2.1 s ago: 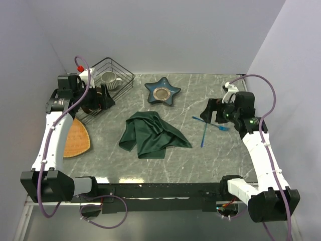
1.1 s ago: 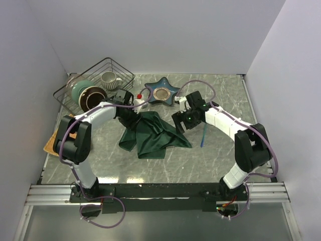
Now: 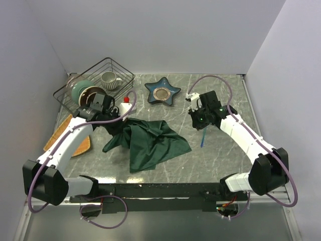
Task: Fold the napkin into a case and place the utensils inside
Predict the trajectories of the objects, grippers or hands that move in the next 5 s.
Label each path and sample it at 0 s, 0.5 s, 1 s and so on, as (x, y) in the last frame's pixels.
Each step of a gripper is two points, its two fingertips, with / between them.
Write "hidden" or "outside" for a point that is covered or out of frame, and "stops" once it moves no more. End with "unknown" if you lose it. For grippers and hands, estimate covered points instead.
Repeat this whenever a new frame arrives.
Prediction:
dark green cloth napkin: (148, 143) (148, 148) (146, 148) (147, 148) (147, 149) (148, 140) (150, 128) (148, 127) (151, 131) (154, 134) (156, 131)
robot's left gripper: (123, 132)/(123, 132) (119, 148)/(122, 154) (135, 114)/(143, 124) (150, 123)/(158, 131) (155, 127)/(160, 132) (144, 113)/(144, 113) (112, 91)/(112, 91) (87, 108)/(87, 108) (83, 89)/(83, 89) (107, 84)/(109, 84) (113, 97)/(114, 97)
robot's right gripper: (193, 126)/(193, 126) (187, 141)/(192, 137) (187, 147)/(193, 144) (189, 147)/(189, 147) (192, 141)/(192, 141) (201, 128)/(201, 128) (210, 97)/(210, 97) (217, 104)/(217, 104) (207, 100)/(207, 100) (204, 88)/(204, 88) (197, 97)/(197, 97)

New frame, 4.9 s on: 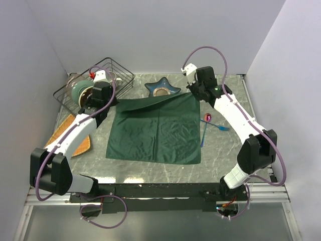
dark green cloth napkin: (156, 130) (154, 135) (155, 135) (155, 134) (155, 134) (155, 134) (155, 134) (153, 137) (152, 141) stops
robot's left gripper: (113, 96)/(114, 96) (111, 116)/(123, 118) (119, 110)/(125, 115) (123, 110)/(127, 115) (124, 113)/(127, 117) (124, 113)/(126, 116) (123, 114)/(123, 114) (106, 119)/(106, 119) (106, 150)/(106, 150) (106, 152)/(106, 152) (108, 155)/(108, 155)
robot's right gripper: (198, 93)/(198, 93) (196, 125)/(196, 125) (198, 112)/(198, 112) (198, 114)/(198, 114) (198, 114)/(198, 114) (198, 114)/(198, 114) (198, 113)/(198, 113) (195, 130)/(195, 130) (198, 147)/(198, 147) (198, 148)/(198, 148) (199, 153)/(199, 153)

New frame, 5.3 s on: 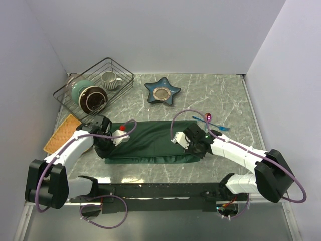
robot's left gripper: (107, 157)/(107, 157) (106, 158)/(106, 158) (104, 150)/(108, 159) (109, 147)/(112, 151) (113, 142)/(115, 144) (113, 131)/(117, 135) (110, 159)/(112, 167) (114, 158)/(115, 165) (113, 158)/(114, 164) (113, 160)/(114, 164) (114, 162)/(115, 167)
robot's right gripper: (199, 154)/(199, 154) (198, 155)/(198, 155) (192, 154)/(195, 147) (191, 152)/(193, 147) (192, 144)/(195, 140) (191, 132)/(194, 128) (201, 148)/(205, 144) (203, 148)/(208, 146) (202, 146)/(204, 145) (202, 145)/(202, 145) (201, 143)/(201, 143)

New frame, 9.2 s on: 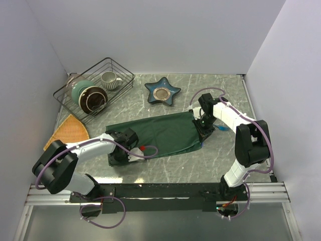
dark green cloth napkin: (153, 139) (152, 139) (152, 139) (152, 140) (152, 140) (152, 140) (152, 140) (152, 140) (152, 140) (149, 139) (142, 140)
robot's left gripper: (113, 163)/(113, 164) (111, 161)/(111, 161) (109, 161)/(109, 161) (108, 161)/(108, 161) (106, 153)/(108, 162) (114, 146)/(118, 151) (114, 146)/(118, 151) (114, 144)/(119, 150) (113, 141)/(121, 149) (113, 134)/(121, 141) (107, 126)/(117, 130)
robot's right gripper: (201, 142)/(201, 142) (200, 140)/(200, 140) (200, 140)/(200, 140) (199, 144)/(199, 144) (196, 144)/(201, 141) (187, 138)/(190, 136) (189, 137)/(193, 136) (193, 132)/(198, 131) (193, 134)/(193, 134) (192, 126)/(192, 126) (165, 126)/(165, 126)

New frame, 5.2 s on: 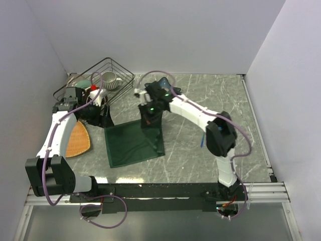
dark green cloth napkin: (136, 142) (132, 143) (130, 144) (139, 138) (145, 134) (145, 134) (146, 137) (155, 140) stops
robot's left gripper: (103, 122)/(114, 125) (97, 120)/(108, 123) (97, 121)/(108, 123) (96, 121)/(108, 123) (97, 121)/(108, 124) (98, 120)/(109, 122) (98, 121)/(109, 123) (107, 123)/(113, 124) (138, 124)/(143, 125) (148, 134)/(153, 136) (141, 145)/(143, 148)
robot's right gripper: (141, 128)/(141, 128) (118, 144)/(124, 141) (141, 149)/(142, 148) (158, 136)/(159, 135) (145, 130)/(147, 126) (144, 151)/(148, 146) (149, 153)/(150, 153) (165, 156)/(166, 151) (181, 136)/(183, 134) (185, 137)/(187, 136) (184, 138)/(187, 138)

